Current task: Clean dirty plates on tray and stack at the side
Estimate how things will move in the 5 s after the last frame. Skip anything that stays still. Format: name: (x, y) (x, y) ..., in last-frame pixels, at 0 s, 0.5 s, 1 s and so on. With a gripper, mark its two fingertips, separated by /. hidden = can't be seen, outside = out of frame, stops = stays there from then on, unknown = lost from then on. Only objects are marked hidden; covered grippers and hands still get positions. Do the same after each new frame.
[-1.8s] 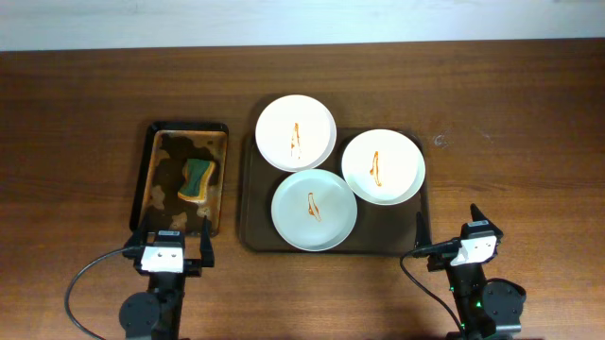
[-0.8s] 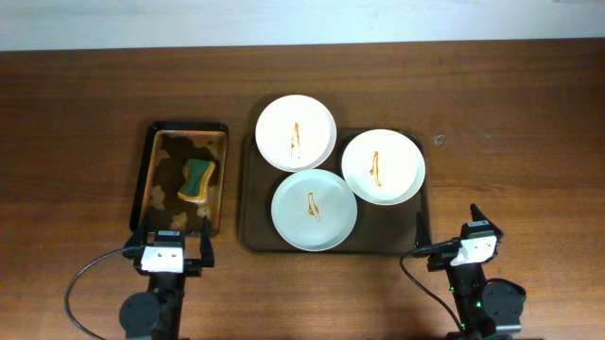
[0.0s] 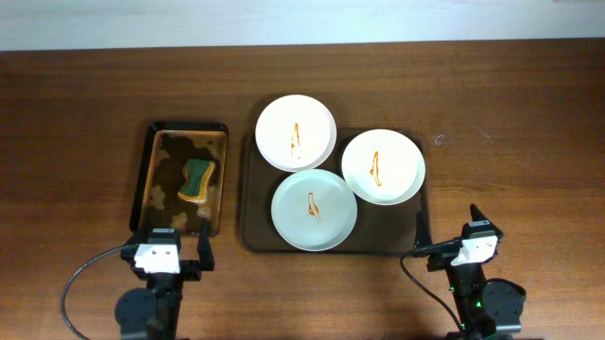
green and yellow sponge: (197, 180) (197, 180) (197, 180) (197, 180) (196, 180) (195, 178) (191, 165) (188, 158) (185, 148) (203, 174) (220, 184)
robot's left gripper: (151, 220)/(204, 221) (153, 206)/(203, 205) (171, 162)/(204, 162) (196, 181)/(205, 181) (191, 168)/(191, 168) (192, 183)/(204, 182) (188, 163)/(188, 163) (189, 164)/(189, 164) (174, 129)/(174, 129) (212, 192)/(212, 192) (233, 187)/(233, 187)
robot's right gripper: (420, 213)/(470, 207) (419, 215)/(465, 211) (395, 203)/(427, 201) (382, 211)/(415, 208) (383, 211)/(416, 207) (383, 211)/(417, 208) (370, 209)/(399, 207) (344, 219)/(358, 221) (353, 220)/(354, 220) stops

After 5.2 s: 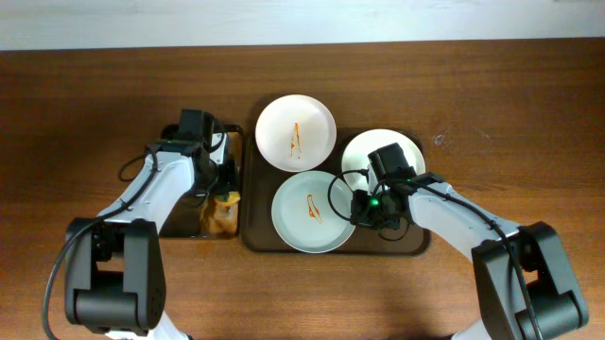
green and yellow sponge: (226, 184) (305, 179) (322, 209) (311, 207) (314, 210) (277, 181) (201, 170) stops
pale blue plate: (314, 212) (314, 212) (314, 212) (314, 212) (315, 212) (314, 213) (320, 203) (315, 175) (340, 165) (390, 169) (440, 172)
robot's left gripper: (230, 187)/(230, 187) (305, 178)/(305, 178) (325, 210)/(325, 210) (304, 203)/(304, 203) (315, 211)/(315, 211) (271, 181)/(271, 181) (198, 169)/(198, 169) stops
robot's right gripper: (354, 219)/(354, 219) (354, 219)/(354, 219) (354, 219)/(354, 219) (354, 219)/(354, 219) (355, 220)/(355, 220) (354, 221)/(354, 221) (366, 198)/(366, 198) (346, 168)/(347, 168) (400, 158)/(401, 158) (505, 199)/(506, 200) (372, 148)/(393, 145)

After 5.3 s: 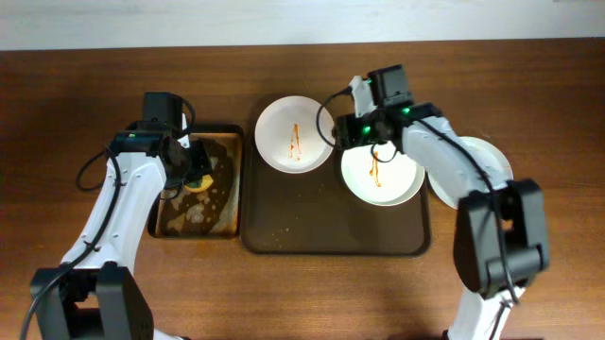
green and yellow sponge: (199, 174) (223, 171) (251, 173) (290, 192) (310, 204) (307, 208) (280, 199) (238, 178) (209, 171) (196, 170) (197, 171)
pinkish white plate: (295, 134) (297, 163) (298, 189) (300, 195) (301, 197) (304, 207) (299, 202) (295, 199) (303, 173) (298, 153) (396, 119)
robot's left gripper: (197, 171)/(197, 171) (199, 171)/(199, 171) (261, 172)/(261, 172) (293, 195)/(293, 195) (312, 203)/(312, 203) (300, 208)/(300, 208) (281, 196)/(281, 196) (242, 174)/(242, 174) (200, 171)/(200, 171) (191, 168)/(191, 168) (191, 169)/(191, 169)
robot's right gripper: (332, 133)/(353, 129) (327, 151)/(328, 151) (339, 195)/(340, 195) (339, 194)/(341, 194) (338, 193)/(343, 193) (338, 193)/(342, 193) (337, 194)/(341, 194) (333, 193)/(342, 193) (339, 179)/(339, 179) (336, 149)/(336, 149) (444, 132)/(445, 132)

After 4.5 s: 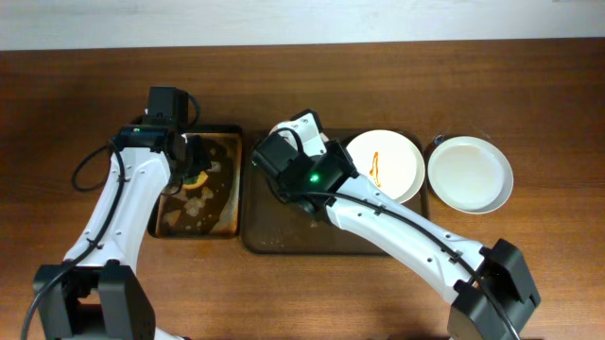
green and yellow sponge: (196, 170) (197, 171) (197, 171) (197, 173) (198, 174) (264, 180) (344, 194) (355, 211) (326, 199) (297, 187) (267, 177)
pinkish white plate: (298, 153) (396, 119) (449, 157) (470, 173) stops
cream white plate: (383, 167) (383, 167) (383, 167) (383, 167) (365, 180) (349, 191) (346, 193) (347, 193) (345, 194) (343, 196) (344, 188)
robot's left gripper: (191, 168)/(191, 168) (191, 169)/(191, 169) (192, 170)/(192, 170) (191, 172)/(191, 172) (191, 172)/(191, 172) (274, 157)/(274, 157) (348, 196)/(348, 196) (361, 209)/(361, 209) (319, 201)/(319, 201) (310, 190)/(310, 190) (232, 164)/(232, 164)
robot's right gripper: (336, 149)/(336, 149) (444, 132)/(445, 132) (509, 182)/(515, 187) (407, 194)/(422, 200) (403, 201)/(406, 203) (385, 202)/(385, 202) (385, 202)/(385, 202) (385, 202)/(385, 202) (384, 202)/(384, 202) (381, 204)/(381, 204) (392, 187)/(392, 187)

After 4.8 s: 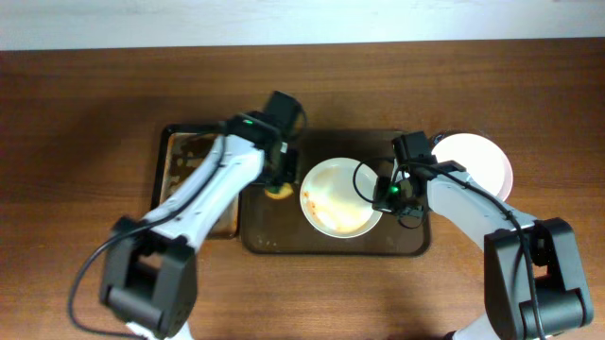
green and yellow sponge: (280, 180) (248, 173) (215, 165) (208, 164) (206, 164) (212, 184) stops
cream white plate: (341, 197) (348, 173) (355, 148) (447, 152) (469, 170) stops
robot's left gripper: (279, 178)/(279, 178) (207, 162)/(207, 162) (207, 162)/(207, 162) (207, 162)/(207, 162) (201, 159)/(201, 159) (184, 187)/(227, 187) (167, 185)/(217, 180) (150, 216)/(205, 212) stops
robot's right gripper: (382, 204)/(383, 204) (399, 164)/(400, 164) (393, 145)/(393, 145) (512, 175)/(512, 175) (458, 182)/(479, 195) (413, 182)/(436, 190) (418, 166)/(466, 169) (441, 216)/(495, 217) (443, 210)/(497, 210) (422, 212)/(470, 208) (420, 214)/(469, 207)

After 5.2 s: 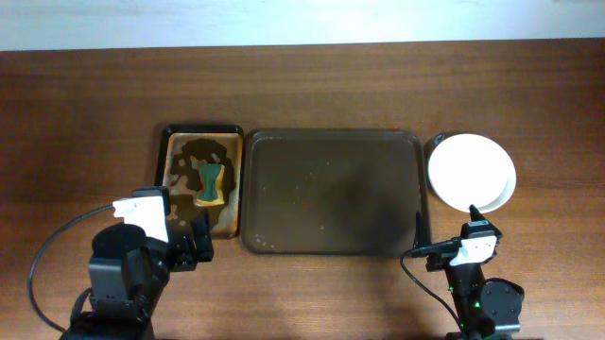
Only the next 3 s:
robot's left gripper: (150, 216)/(205, 212) (156, 218)/(206, 214) (164, 216)/(215, 219) stops

